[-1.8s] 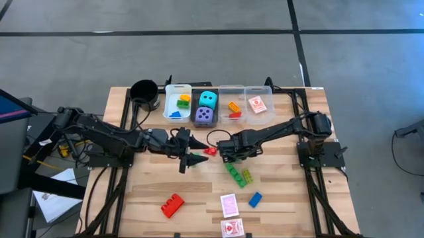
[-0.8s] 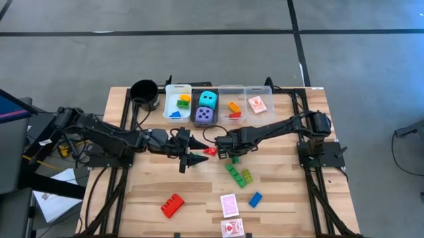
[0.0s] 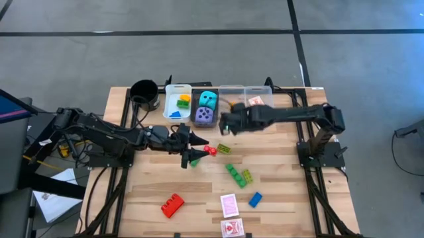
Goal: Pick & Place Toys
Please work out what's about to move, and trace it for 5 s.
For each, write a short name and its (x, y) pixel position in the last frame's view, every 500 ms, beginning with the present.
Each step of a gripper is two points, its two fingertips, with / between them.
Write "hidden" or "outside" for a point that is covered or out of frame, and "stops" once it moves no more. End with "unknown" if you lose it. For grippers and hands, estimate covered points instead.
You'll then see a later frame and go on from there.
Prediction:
small dark green brick: hidden (240, 106) (233, 106) (227, 106) stops
robot's left gripper: (209, 144)/(210, 153) (209, 144)/(210, 153) (209, 144)/(210, 153) (209, 145)/(209, 154) (209, 154)/(208, 166) stops
robot's right gripper: (234, 123)/(237, 122) (237, 100)/(240, 100) (229, 97)/(235, 95) (222, 124)/(228, 117) (227, 166)/(232, 158) (239, 181)/(247, 175) (237, 190)/(245, 182) (238, 189)/(246, 182) (232, 184)/(240, 177) (228, 184)/(236, 176) (231, 187)/(237, 180)

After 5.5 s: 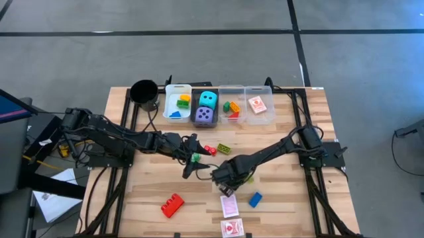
long green brick: hidden hidden (220, 177) (219, 174) (216, 168) (214, 162) (212, 159) (211, 159) (209, 155) (199, 140) (184, 119)
robot's left gripper: (211, 156)/(210, 167) (210, 154)/(209, 166) (202, 127)/(203, 139) (198, 149)/(194, 161) (200, 150)/(196, 162) (208, 152)/(205, 163) (209, 153)/(206, 164) (208, 156)/(206, 162) (205, 155)/(204, 161) (186, 115)/(189, 120) (158, 93)/(163, 97)
robot's right gripper: (235, 186)/(239, 182) (228, 186)/(230, 180) (230, 188)/(233, 183) (227, 181)/(230, 175) (224, 170)/(227, 165) (223, 171)/(226, 166) (223, 171)/(225, 166) (221, 173)/(226, 164) (221, 178)/(230, 164) (225, 172)/(236, 158) (224, 170)/(235, 156)

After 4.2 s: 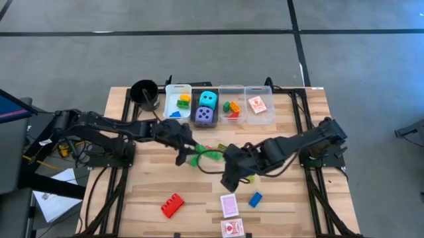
long green brick: (209, 153) (193, 132) (177, 111) stops
green two-stud brick: (195, 160) (195, 160) (195, 160) (195, 160) (195, 160) (195, 160) (195, 160) (195, 160) (194, 160) (194, 159) (191, 149)
medium green brick: (183, 104) (183, 103) (183, 103) (177, 99) (174, 97) stops
robot's left gripper: (201, 147)/(200, 153) (168, 95)/(173, 99) (157, 93)/(164, 98) (170, 106)/(178, 113) (182, 146)/(181, 155) (181, 155)/(183, 166) (184, 164)/(190, 173) (189, 156)/(198, 163) (192, 156)/(200, 164) (193, 156)/(200, 163) (195, 145)/(198, 148)
robot's right gripper: (223, 175)/(232, 161) (225, 171)/(236, 158) (224, 170)/(234, 156) (224, 170)/(234, 156) (224, 168)/(234, 155) (223, 166)/(232, 152) (222, 163)/(227, 146) (226, 163)/(228, 146) (223, 157)/(227, 140) (222, 151)/(227, 135) (220, 149)/(224, 132)

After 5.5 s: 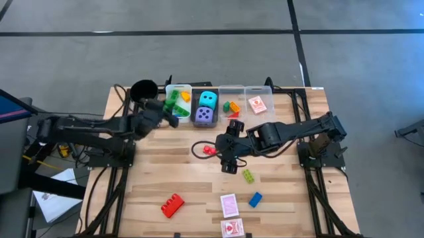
green two-stud brick: (169, 105) (176, 95) (179, 98) stops
robot's left gripper: (170, 100)/(174, 103) (175, 90)/(181, 93) (179, 91)/(186, 95) (197, 128)/(200, 130) (179, 201)/(181, 202) (168, 210)/(166, 215) (163, 207)/(162, 212) (169, 223)/(168, 227) (171, 182)/(170, 187) (165, 190)/(166, 193) (171, 205)/(172, 206)
robot's right gripper: (217, 154)/(221, 137) (215, 161)/(219, 144) (217, 167)/(220, 149) (221, 165)/(223, 147) (222, 173)/(222, 154) (209, 177)/(212, 158) (202, 168)/(208, 152) (202, 167)/(206, 149) (204, 170)/(207, 152) (207, 178)/(210, 160) (211, 177)/(214, 159)

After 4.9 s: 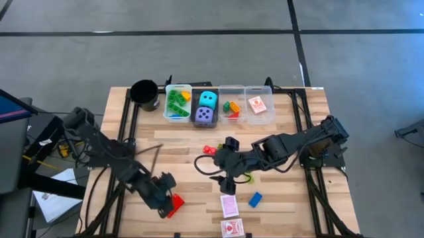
large red brick: (172, 206) (172, 206) (172, 206) (172, 206) (172, 206) (172, 206) (175, 207) (182, 211) (189, 213) stops
robot's left gripper: (170, 204)/(171, 206) (172, 206)/(173, 208) (167, 205)/(174, 212) (165, 201)/(172, 210) (169, 197)/(177, 206) (163, 201)/(170, 210) (167, 204)/(175, 213) (173, 213)/(180, 221) (184, 215)/(189, 221) (195, 217)/(198, 220) (208, 218)/(206, 221)
robot's right gripper: (210, 177)/(213, 159) (212, 177)/(215, 159) (213, 178)/(215, 160) (214, 180)/(217, 162) (215, 182)/(217, 163) (216, 184)/(218, 166) (216, 184)/(218, 166) (216, 184)/(219, 166) (217, 186)/(219, 167) (217, 186)/(219, 168) (221, 211)/(217, 191)

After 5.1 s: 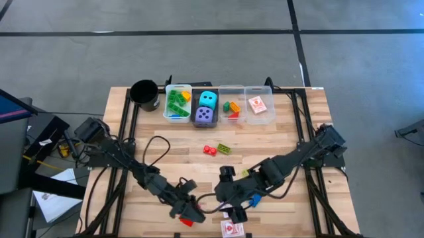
olive green brick: (224, 149) (224, 149) hidden hidden hidden (224, 149) hidden (238, 106) (235, 108) (233, 109) (233, 110)
robot's left gripper: (204, 221)/(202, 223) (198, 200)/(193, 203) (193, 190)/(187, 195) (195, 181)/(191, 185) (195, 173)/(193, 176) (195, 172)/(193, 175) (196, 158)/(196, 165) (186, 117)/(188, 123) (185, 117)/(187, 123) (187, 118)/(189, 124) (190, 126)/(192, 133)
robot's right gripper: (220, 211)/(216, 192) (219, 189)/(219, 171) (219, 163)/(223, 149) (226, 154)/(229, 142) (223, 154)/(226, 142) (223, 151)/(225, 146) (228, 140)/(232, 136) (238, 117)/(243, 114) (228, 109)/(233, 106) (229, 121)/(238, 113) (212, 140)/(218, 128)

